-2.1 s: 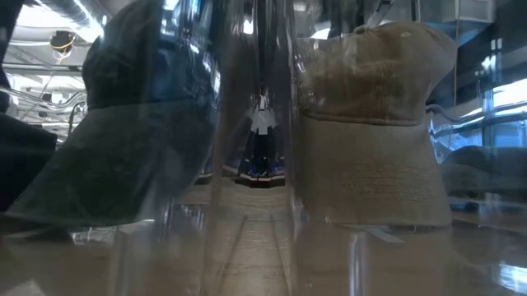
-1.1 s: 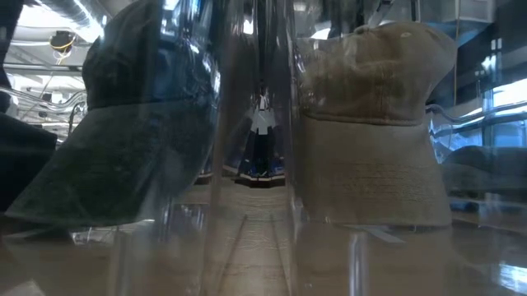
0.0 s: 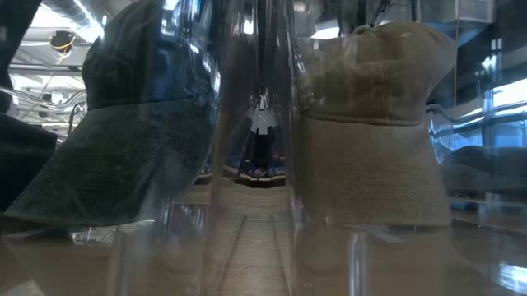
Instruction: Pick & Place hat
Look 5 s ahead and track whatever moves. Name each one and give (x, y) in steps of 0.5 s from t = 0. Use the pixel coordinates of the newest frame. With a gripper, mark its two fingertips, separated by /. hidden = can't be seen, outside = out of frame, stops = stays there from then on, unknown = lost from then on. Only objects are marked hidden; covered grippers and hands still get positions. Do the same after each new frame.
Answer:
dark green cap: (129, 123) (128, 123) (131, 122) (145, 102) (155, 75) (152, 85) (144, 104) (140, 118) (138, 123) stops
tan cap: (373, 127) (373, 127) (373, 127) (373, 130) (373, 138) stops
left gripper: outside outside outside outside outside outside (177, 49)/(188, 49) (177, 50)/(194, 50) (179, 43)/(206, 43) outside outside
right gripper: (346, 59)/(356, 58) (346, 59)/(356, 58) (346, 59)/(356, 58) (342, 61)/(358, 55) (334, 65)/(364, 51) (334, 64)/(364, 51) (333, 64)/(364, 51) (333, 64)/(364, 51) (334, 64)/(365, 52) (348, 59)/(377, 48) (389, 37)/(417, 27)

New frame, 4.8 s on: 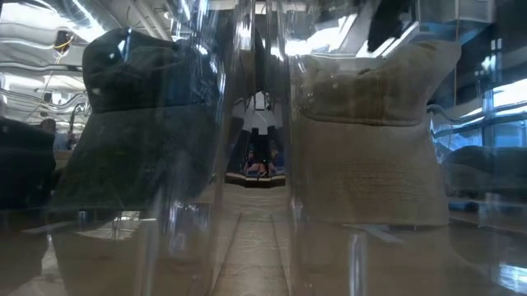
dark green cap: (486, 173) (486, 173) (486, 173) (486, 173) (486, 173) (486, 173) (486, 173) (486, 173) (486, 173) (484, 141) (478, 61)
right gripper: (371, 50)/(397, 38) (421, 32)/(450, 26) (457, 95)/(478, 92) (469, 155)/(492, 155) (476, 163)/(502, 163) (478, 163)/(497, 163) (479, 162)/(492, 162) (482, 159)/(493, 159) (487, 162)/(499, 162) (489, 164)/(501, 164) outside

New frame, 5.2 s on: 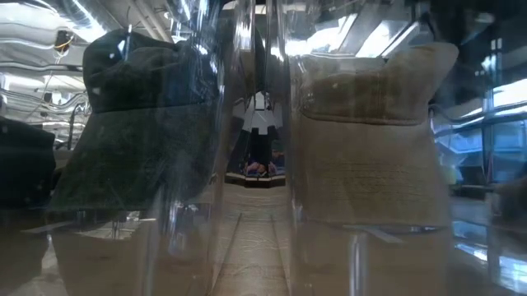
dark green cap: (476, 29) (344, 18) (307, 12) (304, 21) (239, 12) hidden hidden hidden hidden hidden hidden

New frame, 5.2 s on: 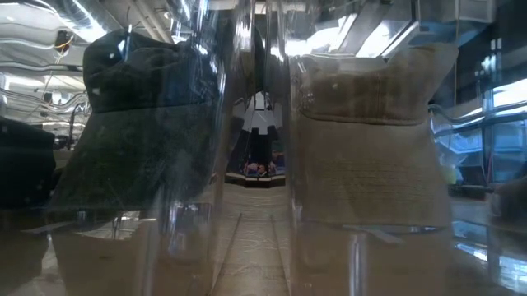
dark green cap: hidden (132, 25) (125, 54) (119, 83) (117, 103) (122, 110) (120, 103) (124, 117) stops

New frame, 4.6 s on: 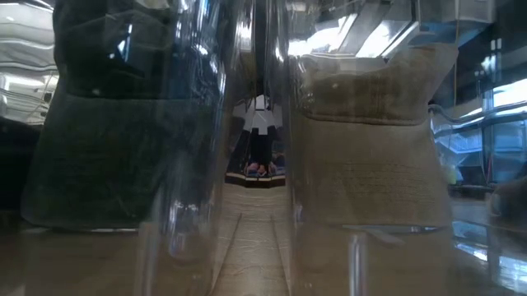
tan cap: (512, 202) (512, 202) (512, 202) (512, 202) (512, 202) (512, 202) (512, 202) (512, 202) (507, 198) (500, 193) (499, 191)

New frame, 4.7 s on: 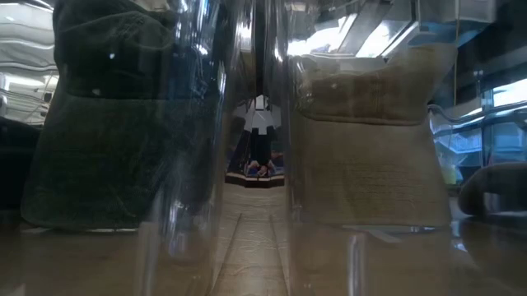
tan cap: (497, 191) (500, 192) (501, 192) (501, 192) (500, 190) (501, 181) (502, 172) (492, 139) (429, 81) (333, 16) hidden

